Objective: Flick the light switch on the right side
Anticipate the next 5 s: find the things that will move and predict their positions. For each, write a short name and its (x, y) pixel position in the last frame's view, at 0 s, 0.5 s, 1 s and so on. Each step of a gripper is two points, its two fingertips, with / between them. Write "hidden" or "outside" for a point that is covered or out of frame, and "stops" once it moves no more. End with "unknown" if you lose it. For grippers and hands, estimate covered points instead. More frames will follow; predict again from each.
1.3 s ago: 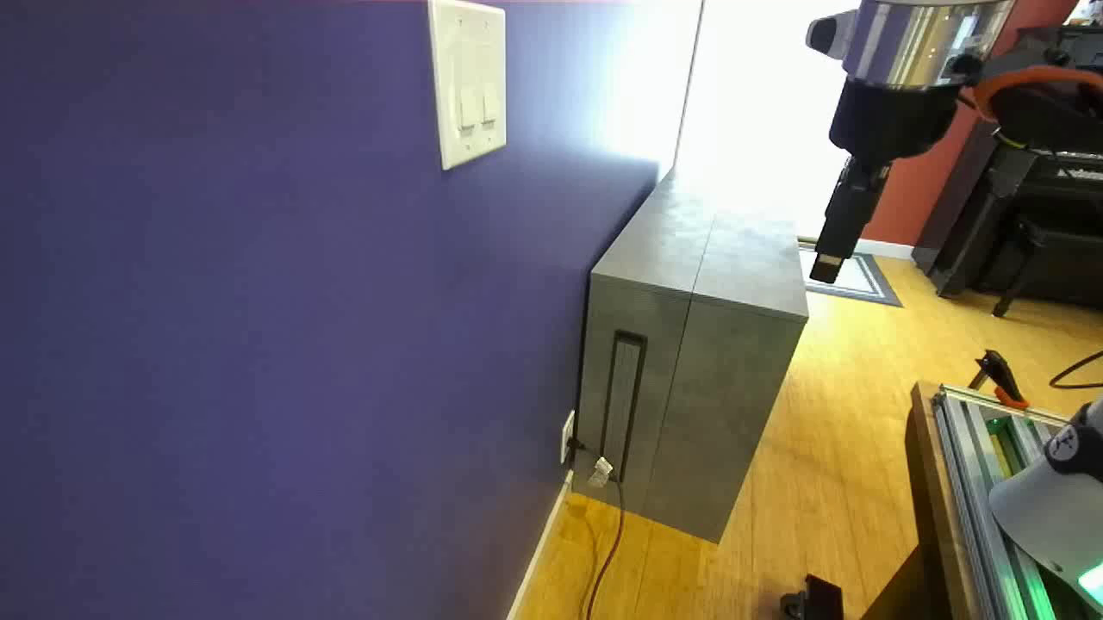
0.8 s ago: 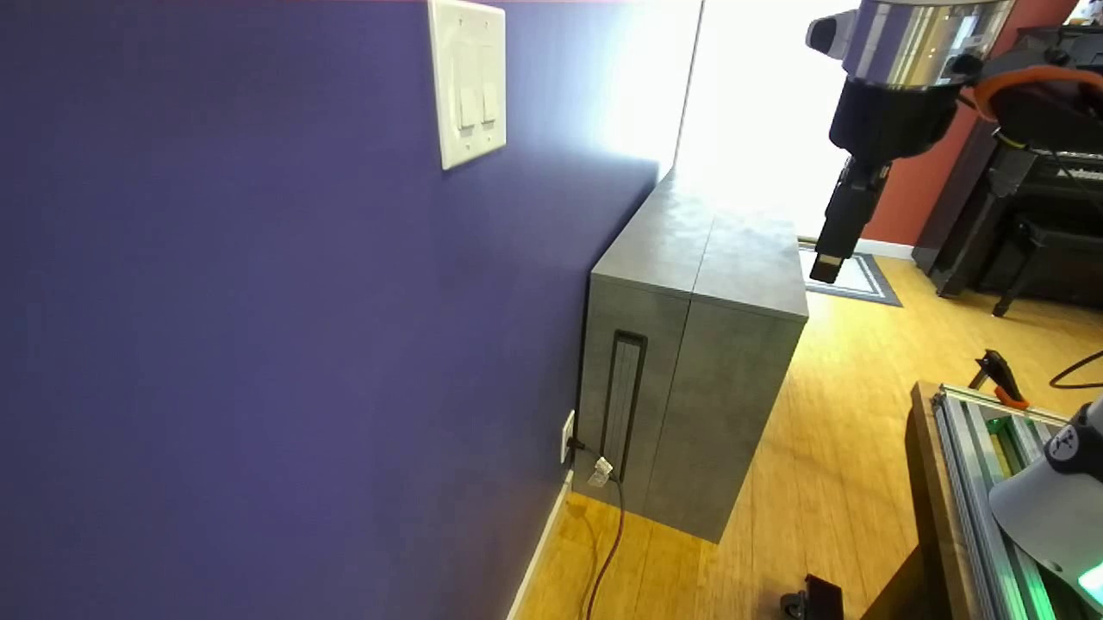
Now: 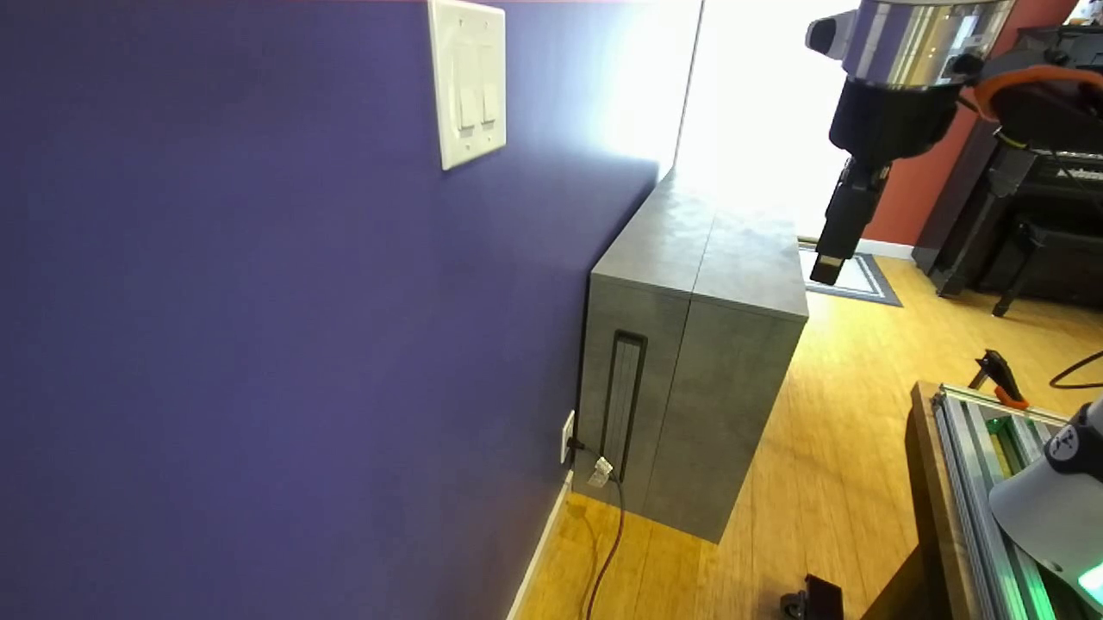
gripper: (836, 232)/(819, 277) (794, 234)/(772, 253) (717, 201)/(679, 167) (654, 167)/(615, 83) (646, 167)/(607, 80) (585, 113)/outside (535, 103)/outside (509, 100)/outside (498, 106)/outside (490, 100)/outside (483, 103)/outside

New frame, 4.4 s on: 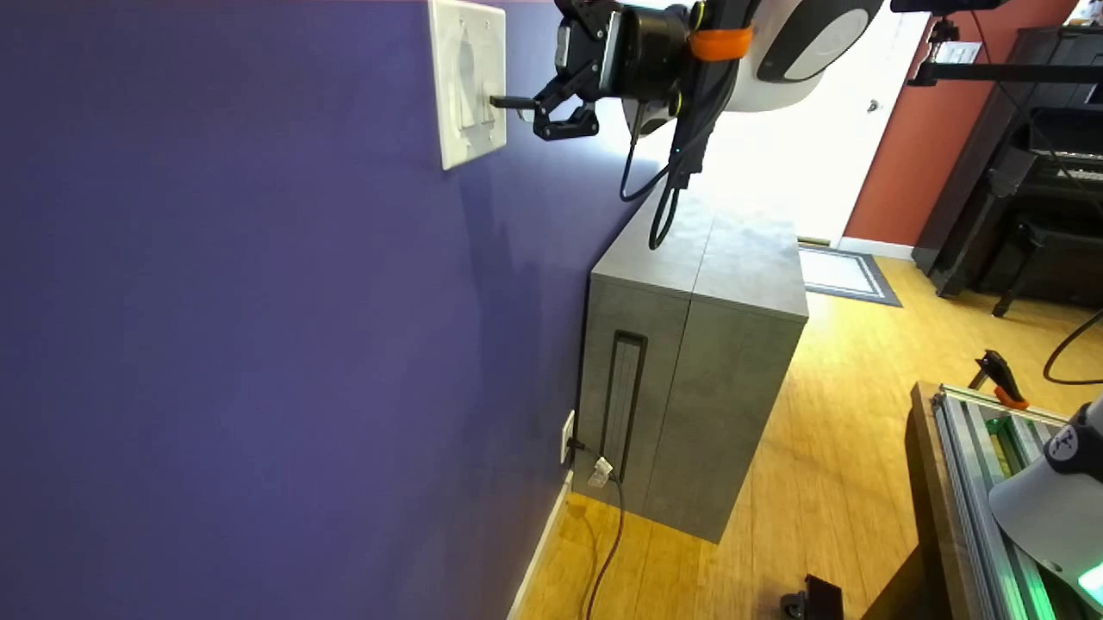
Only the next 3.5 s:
gripper: (491, 100)/outside (485, 102)/outside (476, 100)/outside (474, 99)/outside (470, 88)/outside (508, 121)/(486, 9) (591, 114)/outside (735, 45)/outside

